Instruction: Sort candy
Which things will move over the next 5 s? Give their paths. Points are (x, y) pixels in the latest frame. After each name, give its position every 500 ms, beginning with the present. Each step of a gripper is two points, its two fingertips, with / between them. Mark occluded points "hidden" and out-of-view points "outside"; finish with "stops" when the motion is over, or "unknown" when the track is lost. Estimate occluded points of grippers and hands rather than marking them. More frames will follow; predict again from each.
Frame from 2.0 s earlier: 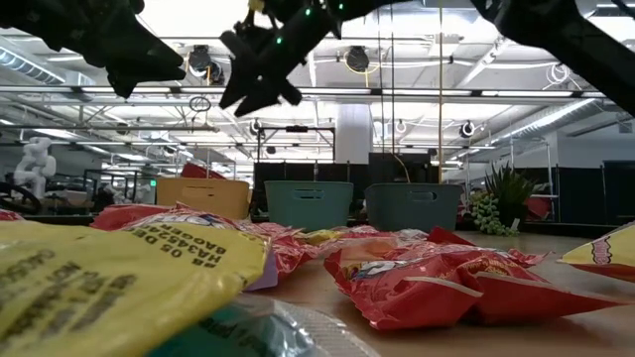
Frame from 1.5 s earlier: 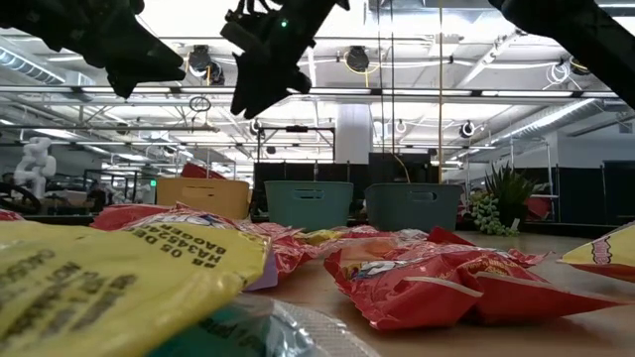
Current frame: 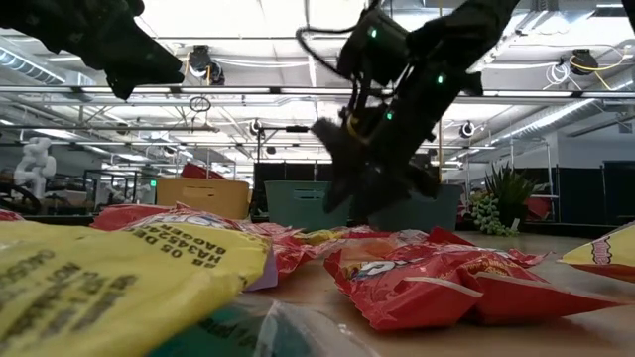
small pink wrapped candy: (342, 231) (342, 231) (319, 162) (310, 122) (317, 123) hidden hidden hidden hidden hidden hidden
red Skittles packet: (382, 237) (382, 237) (382, 237) (382, 237) (382, 237) (382, 237) (382, 237) (382, 237) (382, 237) (384, 237) (383, 188)
robot's right gripper: (327, 211)/(352, 219) (329, 251)/(350, 253) (318, 189)/(320, 190) (301, 110)/(301, 110) (314, 122)/(326, 127) (310, 121)/(332, 129) (317, 126)/(338, 133) (354, 135)/(379, 141) (356, 183)/(383, 192) (355, 262)/(383, 264) (369, 214)/(370, 215)

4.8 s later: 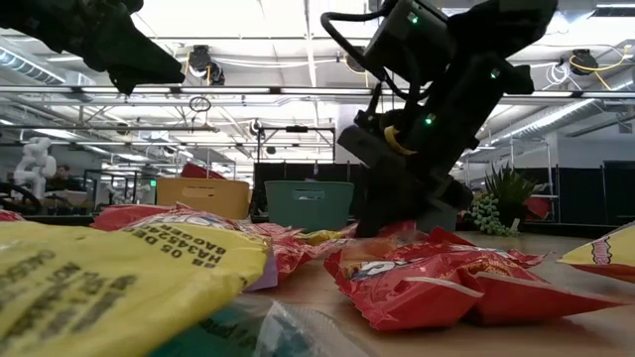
red Skittles packet: (384, 233) (381, 120) (395, 125) hidden hidden hidden hidden hidden hidden hidden hidden
robot's right gripper: (367, 251)/(378, 253) (371, 128)/(373, 129) (387, 130)/(389, 131) (397, 144)/(407, 146) (392, 143)/(412, 148) (386, 142)/(406, 150) (371, 112)/(382, 124) (437, 117)/(425, 127) (471, 215)/(446, 213) (479, 266)/(457, 259) (454, 211)/(452, 211)

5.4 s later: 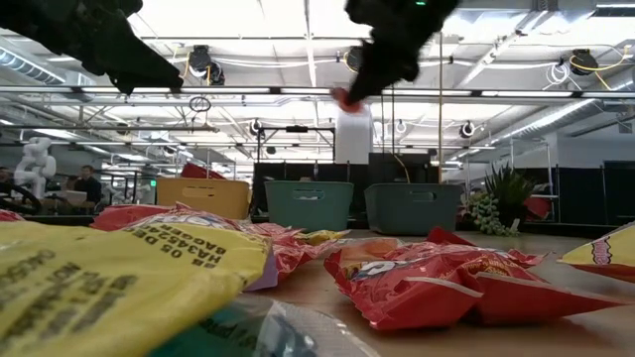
small red wrapped candy: (346, 99) (309, 147) hidden hidden hidden hidden hidden hidden hidden hidden hidden
small teal wrapped candy: hidden hidden hidden hidden hidden hidden hidden (250, 224) (274, 168) (288, 134) hidden
robot's right gripper: (347, 106)/(347, 106) (308, 149)/(310, 149) (302, 154)/(315, 155) (301, 154)/(315, 155) (270, 131)/(277, 132) (251, 170)/(256, 169) (259, 239)/(261, 234) (261, 241)/(262, 240) (270, 148)/(270, 148) (313, 153)/(314, 153) (309, 151)/(320, 154)

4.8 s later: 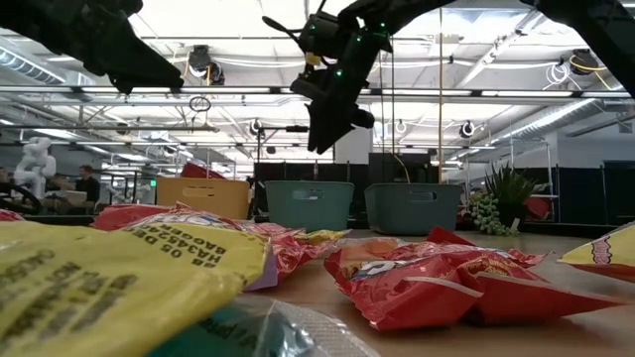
robot's left gripper: (183, 83)/(179, 74) (183, 83)/(179, 74) (183, 83)/(179, 74) (183, 83)/(179, 74) (191, 60)/(188, 48) (186, 6)/outside (194, 46)/(184, 21) (211, 58)/(202, 31) (239, 49)/(231, 8) (208, 132)/(195, 106) (166, 245)/(145, 244)
robot's right gripper: (311, 151)/(318, 154) (310, 152)/(324, 156) (331, 138)/(347, 143) (324, 149)/(346, 159) (346, 173)/(367, 182) (391, 176)/(405, 183) (470, 168)/(476, 168) (525, 125)/(535, 152) (532, 123)/(537, 150) (522, 122)/(528, 148) (519, 115)/(525, 143)

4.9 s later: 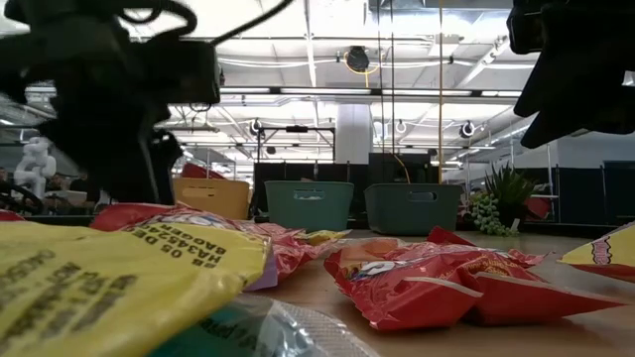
red Skittles packet: (145, 218) (149, 194) (160, 134) (272, 126) (356, 128) hidden hidden hidden hidden hidden hidden
robot's left gripper: (168, 234)/(147, 229) (149, 248)/(141, 246) (168, 130)/(167, 128) (277, 120)/(277, 118) (365, 122)/(366, 122) (386, 148)/(391, 146) (377, 139)/(385, 136) (336, 135)/(343, 130) (282, 124)/(282, 116) (260, 167)/(242, 167) (259, 233)/(236, 239)
robot's right gripper: (520, 117)/(526, 145) (519, 114)/(525, 143) (518, 112)/(524, 141) (515, 108)/(524, 139) (503, 109)/(520, 142) (495, 112)/(515, 144) (498, 117)/(518, 147) (497, 117)/(518, 148) (502, 121)/(519, 150) stops

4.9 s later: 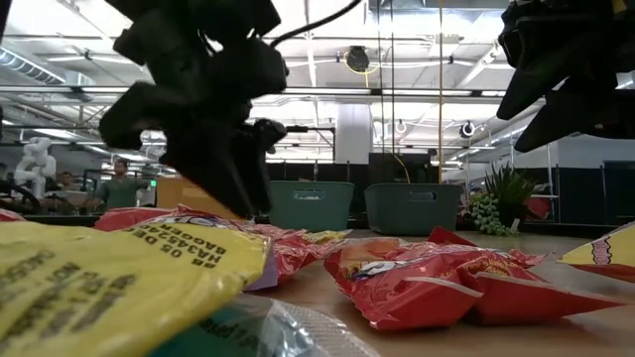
red Skittles packet: (267, 235) (265, 226) (263, 216) (305, 168) (363, 110) hidden hidden hidden hidden hidden hidden
robot's left gripper: (265, 215)/(242, 219) (255, 244)/(240, 248) (244, 222)/(243, 222) (274, 166)/(273, 166) (371, 99)/(371, 99) (397, 134)/(398, 134) (390, 146)/(393, 148) (387, 149)/(391, 151) (387, 118)/(390, 115) (315, 127)/(318, 123) (236, 129)/(240, 124)
robot's right gripper: (502, 121)/(518, 149) (503, 121)/(519, 149) (503, 121)/(519, 149) (503, 121)/(519, 149) (497, 120)/(515, 148) (471, 118)/(494, 145) (462, 122)/(485, 148) stops

